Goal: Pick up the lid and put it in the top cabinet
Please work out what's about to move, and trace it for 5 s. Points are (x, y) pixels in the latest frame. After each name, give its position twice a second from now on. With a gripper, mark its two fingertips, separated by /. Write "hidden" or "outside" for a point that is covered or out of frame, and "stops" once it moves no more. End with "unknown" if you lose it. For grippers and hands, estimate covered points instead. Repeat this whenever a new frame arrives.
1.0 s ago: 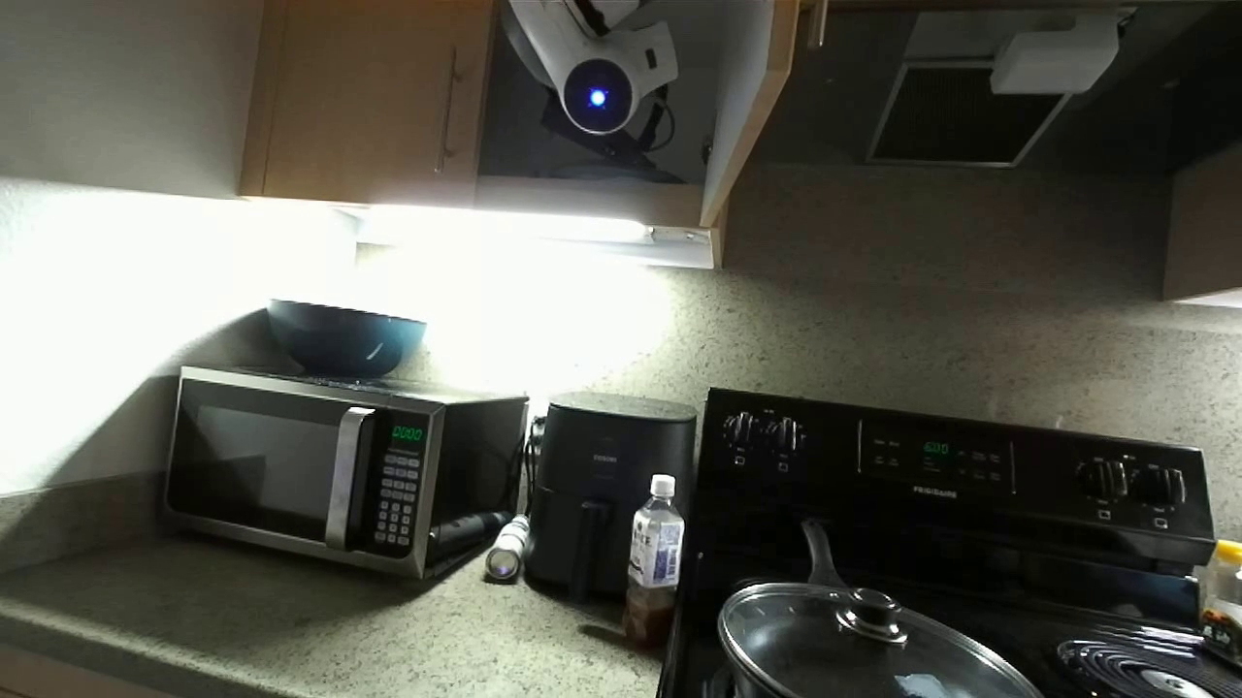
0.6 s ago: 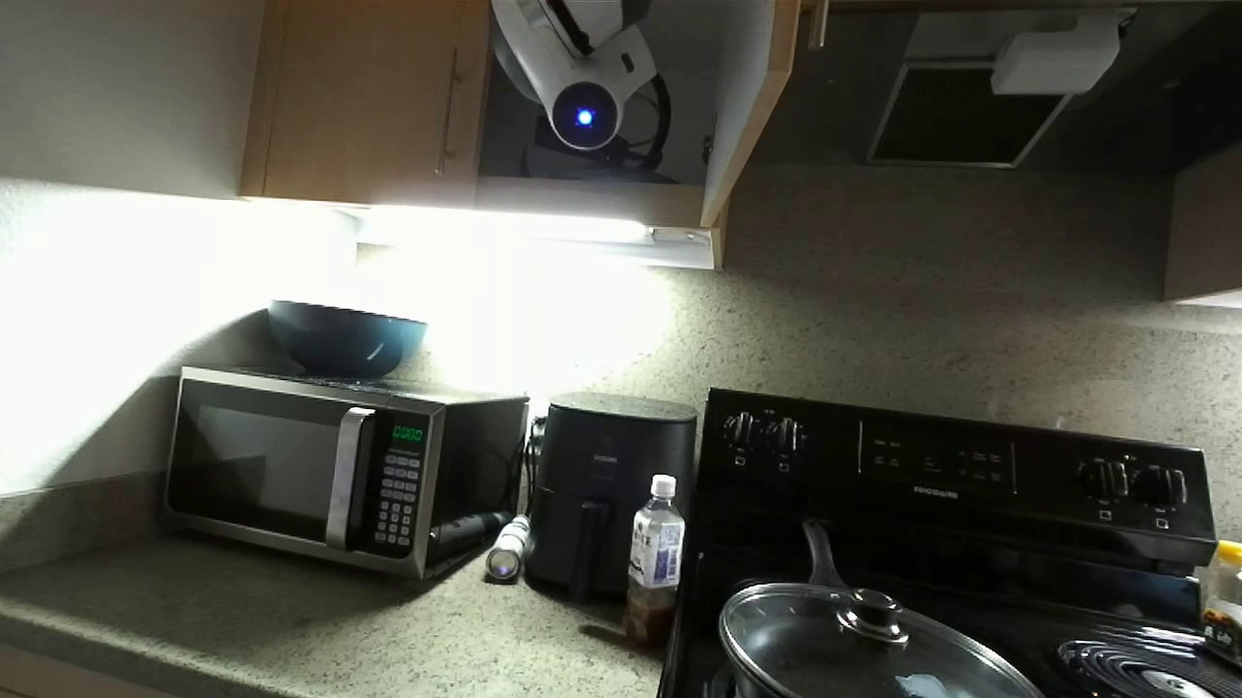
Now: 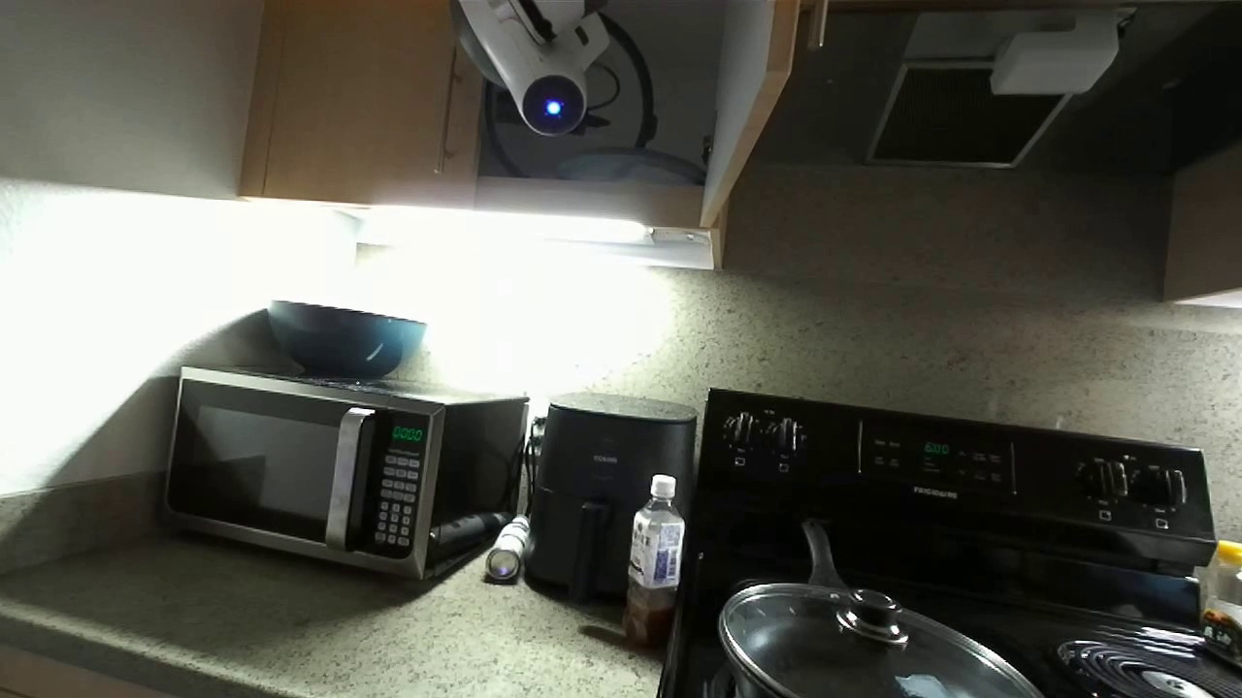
glass lid with black rim: (569, 101) (579, 113) (590, 118) (596, 115) (598, 108) (602, 121) (609, 147) (617, 164) (619, 169) (620, 164) (621, 155)
black robot gripper: (547, 99)/(590, 107) (558, 109)/(600, 117) (567, 112)/(609, 122) (570, 102)/(613, 111) (572, 92)/(614, 99) (573, 99)/(617, 107) (574, 118)/(619, 128) (567, 131)/(628, 144) (561, 129)/(637, 144) (562, 102)/(640, 118) (565, 66)/(643, 81)

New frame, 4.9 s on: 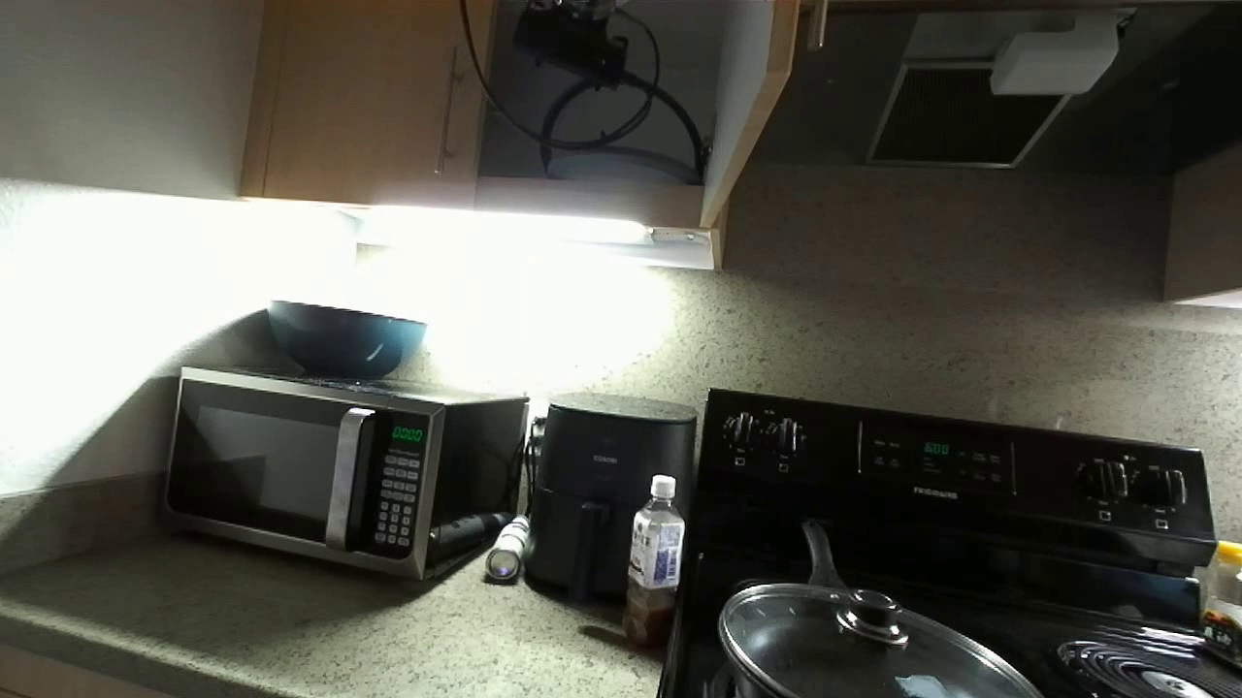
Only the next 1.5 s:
black robot gripper: (565, 72)/(642, 87) (565, 49)/(643, 64) (566, 27)/(644, 41) (567, 6)/(644, 19)

